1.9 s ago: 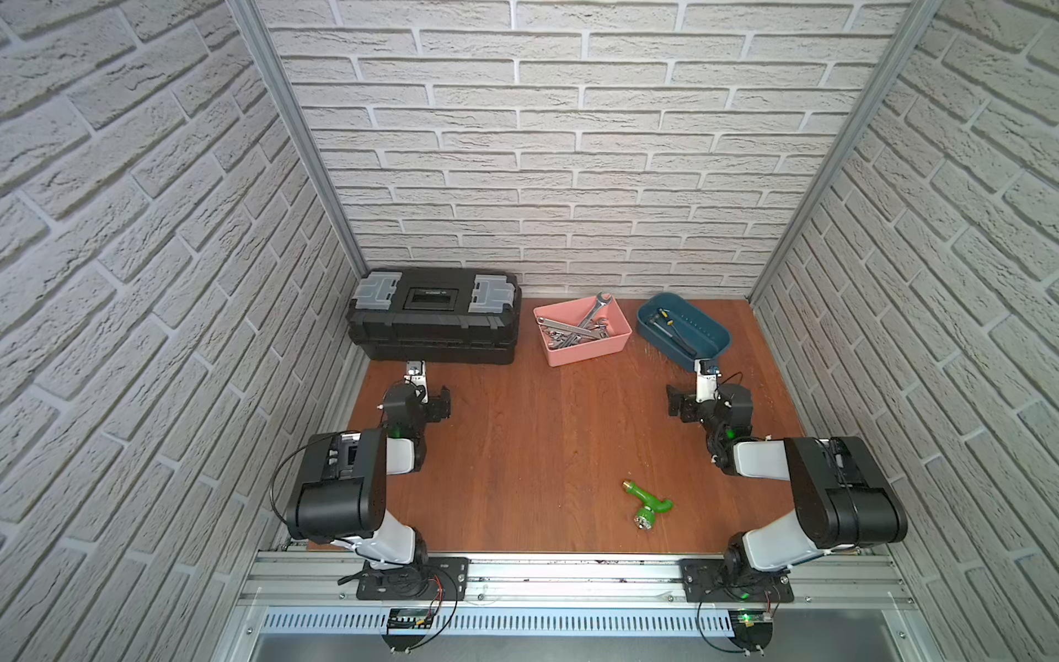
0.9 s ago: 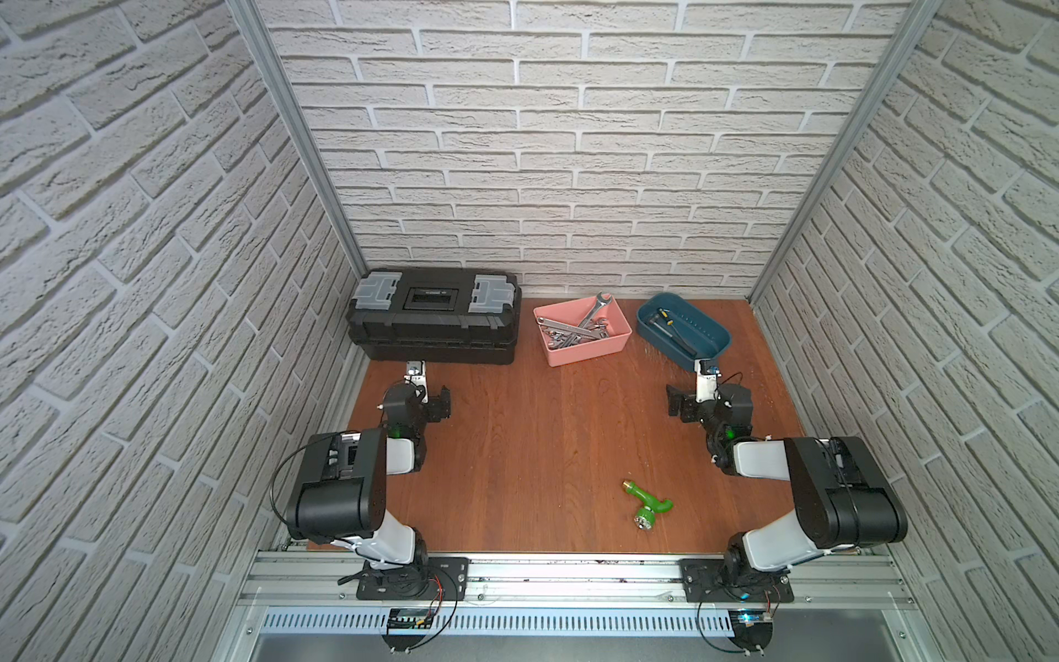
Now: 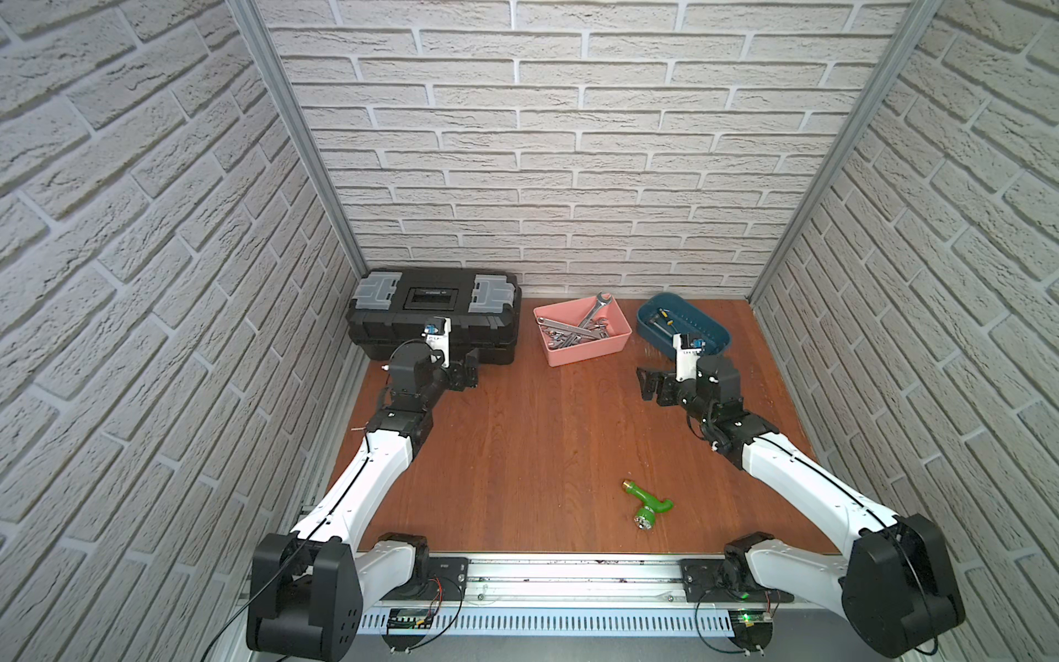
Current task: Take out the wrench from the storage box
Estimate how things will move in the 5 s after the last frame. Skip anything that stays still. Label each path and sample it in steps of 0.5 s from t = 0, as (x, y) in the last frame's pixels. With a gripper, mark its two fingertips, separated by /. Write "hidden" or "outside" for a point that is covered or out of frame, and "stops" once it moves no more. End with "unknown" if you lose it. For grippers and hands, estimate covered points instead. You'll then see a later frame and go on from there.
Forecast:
pink storage box: (582, 329) (582, 329) (582, 329) (582, 329) (582, 329) (582, 329) (582, 329) (580, 331) (576, 343) (581, 376) (586, 422)
silver adjustable wrench: (576, 329) (576, 329) (576, 329) (576, 329) (576, 329) (576, 329) (576, 329) (574, 331) (572, 343) (581, 379) (584, 427)
long silver combination wrench: (584, 321) (584, 321) (584, 321) (584, 321) (584, 321) (584, 321) (584, 321) (583, 322) (582, 333) (586, 367) (581, 415)
silver combination wrench: (577, 333) (577, 333) (577, 333) (577, 333) (577, 333) (577, 333) (577, 333) (576, 334) (574, 344) (581, 379) (582, 427)
short silver open-end wrench: (569, 334) (569, 334) (569, 334) (569, 334) (569, 334) (569, 334) (569, 334) (568, 335) (566, 344) (572, 377) (572, 429)
robot's left gripper: (434, 346)/(475, 351) (467, 366)/(503, 363) (472, 367)/(508, 364) (471, 370)/(508, 369) (471, 369)/(508, 368) (472, 368)/(508, 367) (473, 367)/(509, 367) (473, 368)/(510, 368) (475, 369)/(511, 369) (479, 368)/(514, 369) (490, 375)/(525, 378)
robot's right gripper: (638, 369)/(675, 368) (608, 342)/(637, 355) (596, 342)/(616, 359) (592, 345)/(609, 361) (587, 330)/(603, 346) (585, 331)/(599, 346) (590, 339)/(599, 349) (591, 341)/(595, 345) (600, 350)/(603, 353) (614, 379)/(617, 380) (617, 417)/(620, 417)

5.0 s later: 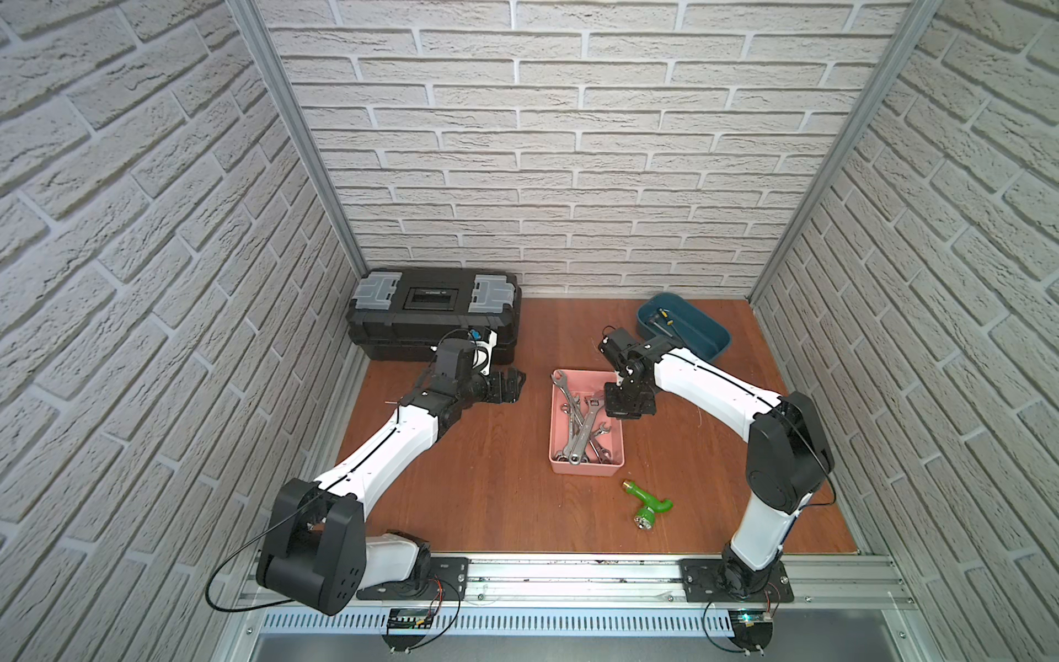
robot's left gripper: (490, 375)/(525, 378) (508, 397)/(540, 406) (514, 406)/(544, 418) (510, 411)/(541, 424) (503, 414)/(535, 428) (503, 417)/(535, 432) (502, 421)/(535, 437) stops
robot's right gripper: (617, 417)/(620, 417) (614, 421)/(627, 422) (587, 430)/(612, 431) (576, 438)/(599, 444) (579, 440)/(598, 446) (580, 441)/(591, 445) (582, 442)/(593, 446) (587, 442)/(598, 446) (587, 452)/(597, 456) (585, 443)/(604, 450) (588, 428)/(603, 435)

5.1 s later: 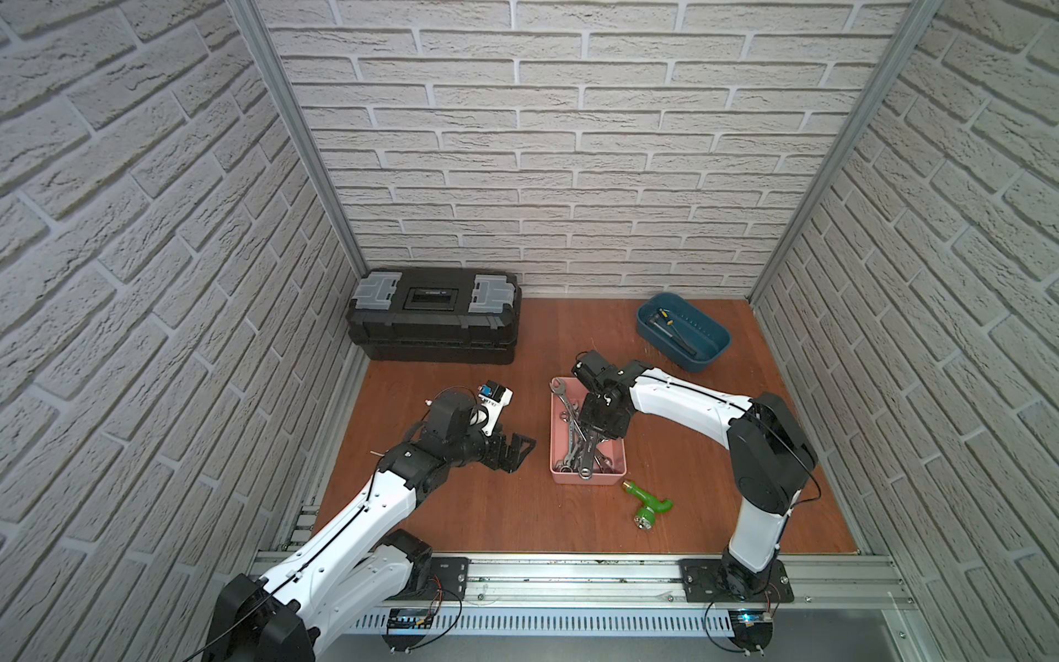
silver adjustable wrench: (592, 435) (592, 435) (592, 434) (599, 429) (652, 434) (654, 439) (649, 438) stops
robot's right gripper: (588, 426)/(603, 432) (588, 425)/(597, 429) (588, 424)/(597, 428) (593, 413)/(603, 416) (637, 414)/(647, 415) (640, 426)/(650, 426) (636, 426)/(645, 426) (635, 422)/(647, 422) (632, 406)/(650, 405) (578, 424)/(596, 416) (573, 432)/(587, 424)

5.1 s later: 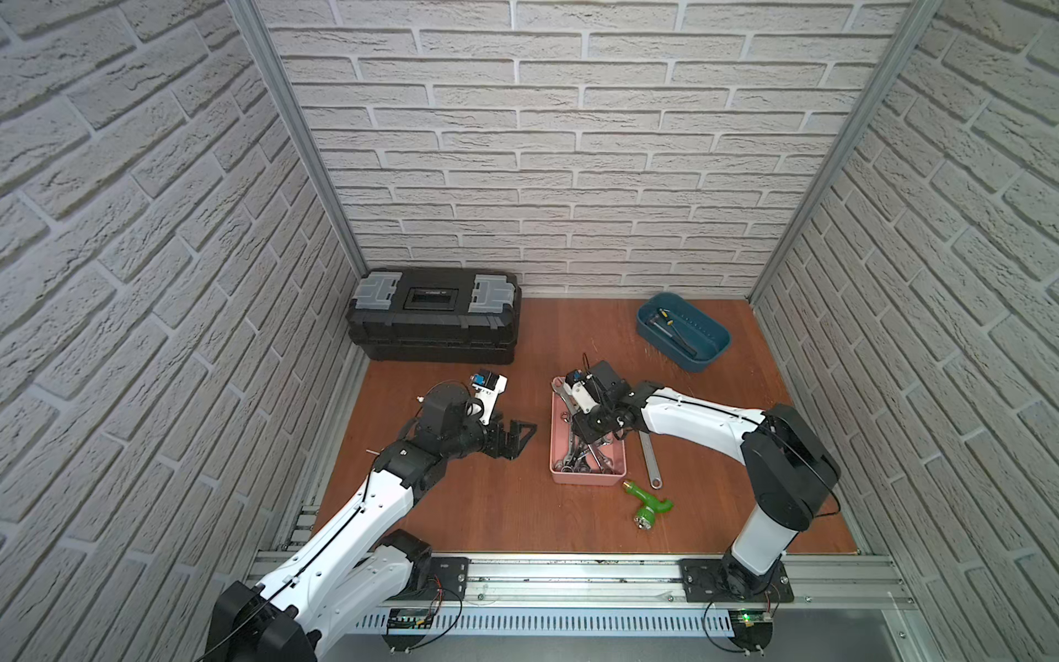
long silver combination wrench: (581, 424) (581, 424) (585, 414) (624, 413) (689, 444) (710, 447) (710, 449) (701, 445) (680, 438) (670, 437) (670, 437)
robot's right gripper: (573, 431)/(585, 424) (573, 432)/(580, 429) (576, 420)/(583, 417) (614, 401)/(621, 398) (661, 415)/(663, 415) (684, 426)/(694, 426) (706, 440)/(722, 443) (700, 442)/(708, 443) (672, 433)/(680, 434) (659, 417)/(675, 418) (590, 408)/(613, 410)

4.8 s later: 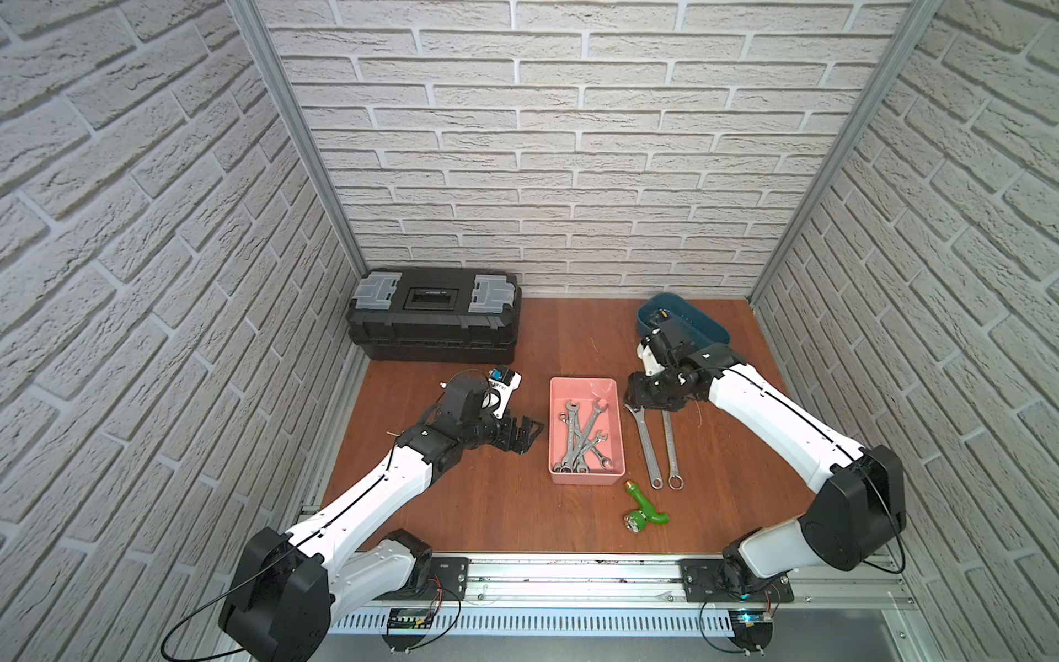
silver combination wrench: (584, 435) (584, 435) (584, 435) (584, 435) (584, 435) (586, 430) (594, 418) (639, 418) (683, 435) (695, 439) (694, 440)
robot's right gripper: (625, 399)/(646, 401) (576, 419)/(596, 424) (580, 424)/(594, 429) (582, 427)/(593, 432) (584, 430)/(594, 435) (582, 426)/(589, 429) (588, 402)/(595, 405) (639, 401)/(646, 402) (683, 425)/(690, 426) (690, 433)/(697, 434) (686, 434)/(696, 434)

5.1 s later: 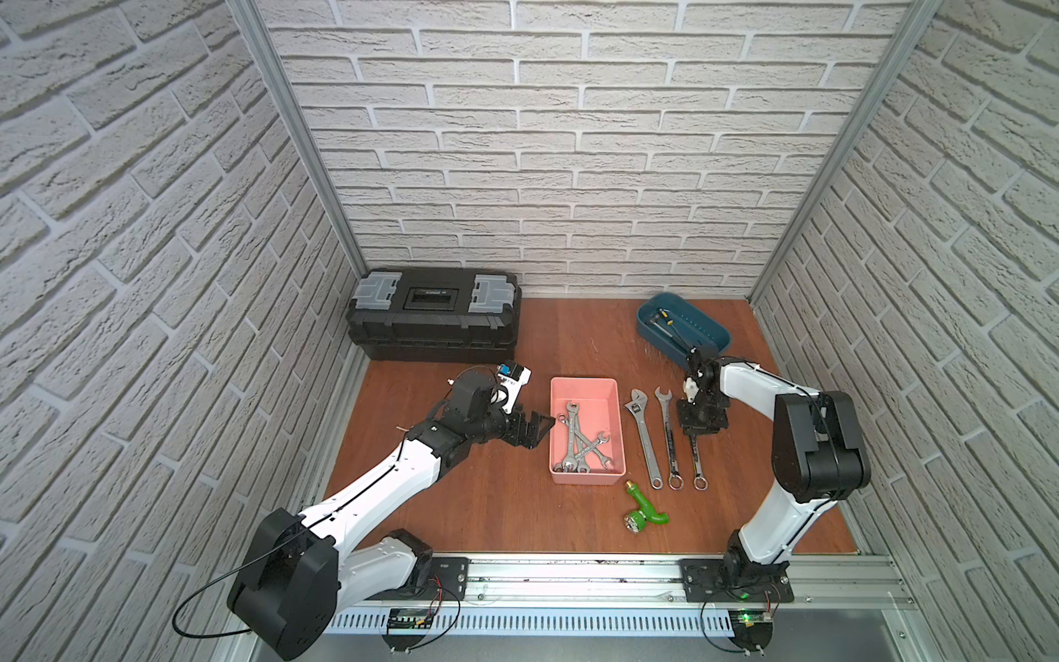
short silver open-end wrench: (572, 437) (572, 437) (572, 437) (572, 437) (572, 437) (570, 434) (570, 430) (574, 427) (592, 419) (643, 408) (688, 414)
robot's left gripper: (523, 408)/(554, 422) (520, 411)/(552, 425) (512, 408)/(544, 422) (503, 408)/(535, 421) (501, 413)/(533, 426) (500, 416)/(532, 430) (500, 416)/(532, 429) (500, 417)/(532, 430) (502, 417)/(534, 430) (507, 413)/(537, 426) (509, 412)/(539, 426)
robot's right gripper: (684, 433)/(697, 433) (680, 405)/(697, 407) (616, 422)/(635, 422) (568, 431)/(584, 432) (564, 437)/(576, 439) (561, 439)/(571, 441) (563, 439)/(570, 441) (565, 434)/(572, 436) (580, 424)/(587, 425) (642, 408)/(649, 409) (699, 425)/(706, 426)

